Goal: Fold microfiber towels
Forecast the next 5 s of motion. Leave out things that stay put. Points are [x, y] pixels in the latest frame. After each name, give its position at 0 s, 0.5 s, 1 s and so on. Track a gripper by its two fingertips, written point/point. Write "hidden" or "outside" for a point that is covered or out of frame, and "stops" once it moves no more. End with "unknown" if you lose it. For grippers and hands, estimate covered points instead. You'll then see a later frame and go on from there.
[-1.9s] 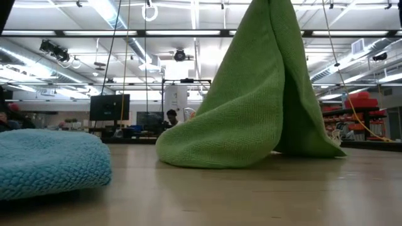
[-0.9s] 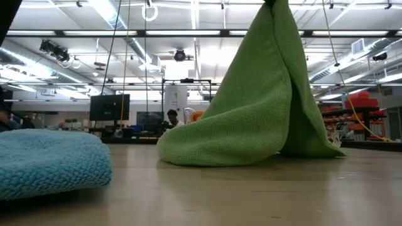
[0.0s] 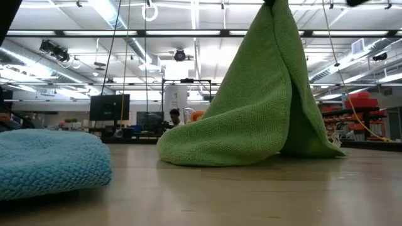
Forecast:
robot's right gripper: outside [319, 17]/[309, 22] [323, 1]/[315, 5] outside outside [326, 7]/[315, 11] [328, 7]/[317, 12] outside/[342, 7] [324, 19]/[312, 23] [320, 23]/[309, 27] outside

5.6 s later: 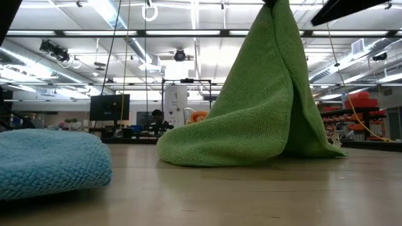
robot's left gripper: [276, 5]/[278, 5] [276, 5]/[278, 6] [276, 5]/[278, 6] [276, 5]/[278, 6] [276, 5]/[278, 6] [276, 5]/[278, 6] [276, 6]/[278, 7] [276, 7]/[277, 7] [276, 7]/[277, 7] [276, 7]/[276, 7] [266, 15]/[267, 15]
robot's right gripper: [327, 19]/[313, 23] [307, 30]/[302, 31] [306, 21]/[298, 23] [306, 20]/[298, 23] [306, 21]/[298, 23] [305, 14]/[298, 17] outside outside outside outside outside

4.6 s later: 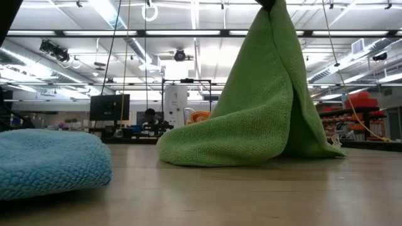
green microfiber towel: [261, 108] [260, 109] [260, 110] [259, 111] [277, 106] [321, 93] [337, 79] [339, 89] [323, 95] [313, 85] [276, 55]
robot's left gripper: [273, 8]/[275, 9] [266, 15]/[267, 15] [265, 15]/[266, 16] [264, 16]/[265, 16] [274, 10]/[275, 10] outside outside outside outside outside outside
robot's right gripper: outside outside outside outside outside/[394, 48] [371, 66]/[360, 69] [345, 66]/[335, 70] [362, 52]/[350, 56] [399, 35]/[383, 39] outside outside/[379, 22]

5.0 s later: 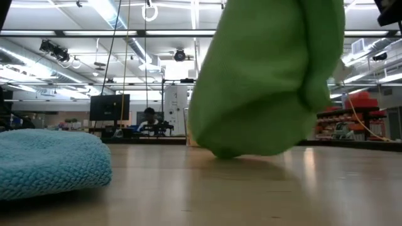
green microfiber towel: [273, 58] [317, 30] [340, 68] [302, 125] [275, 133] [266, 137] [268, 140] [263, 148] [263, 153] stops
robot's left gripper: outside outside outside [275, 7]/[275, 6] [255, 43]/[256, 43] [268, 63]/[269, 63] [304, 49]/[307, 48] [257, 70]/[263, 67] [278, 105]/[286, 111] [283, 134]/[292, 150] [258, 137]/[259, 148]
robot's right gripper: outside/[382, 21] outside/[396, 1] outside outside [400, 53]/[370, 57] [385, 67]/[359, 70] [349, 50]/[332, 52] [360, 67]/[339, 69] [363, 70]/[341, 72] stops

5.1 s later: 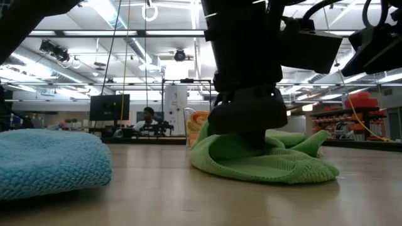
green microfiber towel: [263, 155] [287, 131] [312, 107] [321, 103] [325, 104] [319, 105] [319, 105] [323, 104] [330, 90] [339, 94] [347, 120]
robot's left gripper: [258, 138]/[259, 147] [264, 103]/[265, 105] [293, 29]/[295, 30] [308, 18]/[311, 18] [308, 19]/[311, 19] [298, 28]/[300, 28] [299, 28]/[300, 28] [299, 28]/[300, 28] [285, 36]/[287, 36] [285, 21]/[288, 21] [332, 5]/outside
robot's right gripper: [365, 71]/[343, 74] [371, 64]/[346, 68] [358, 37]/[333, 40] [328, 35]/[315, 34] [317, 41]/[311, 37] [394, 67]/[358, 72] outside/[366, 105] outside outside outside outside

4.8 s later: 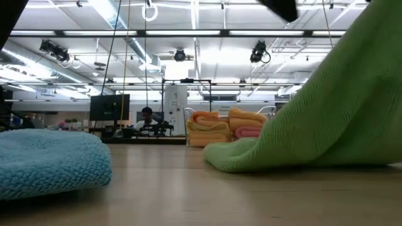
green microfiber towel: [342, 116] [355, 126] [345, 141] [336, 156] [339, 156] [352, 122] [336, 72] [342, 63] [327, 38] [324, 61] [321, 85]
robot's left gripper: [291, 20]/[293, 20] [372, 16]/[396, 2] [373, 83]/[393, 78] [334, 115]/[356, 112] [340, 132]/[349, 130] [358, 55]/[359, 54] outside outside outside outside outside

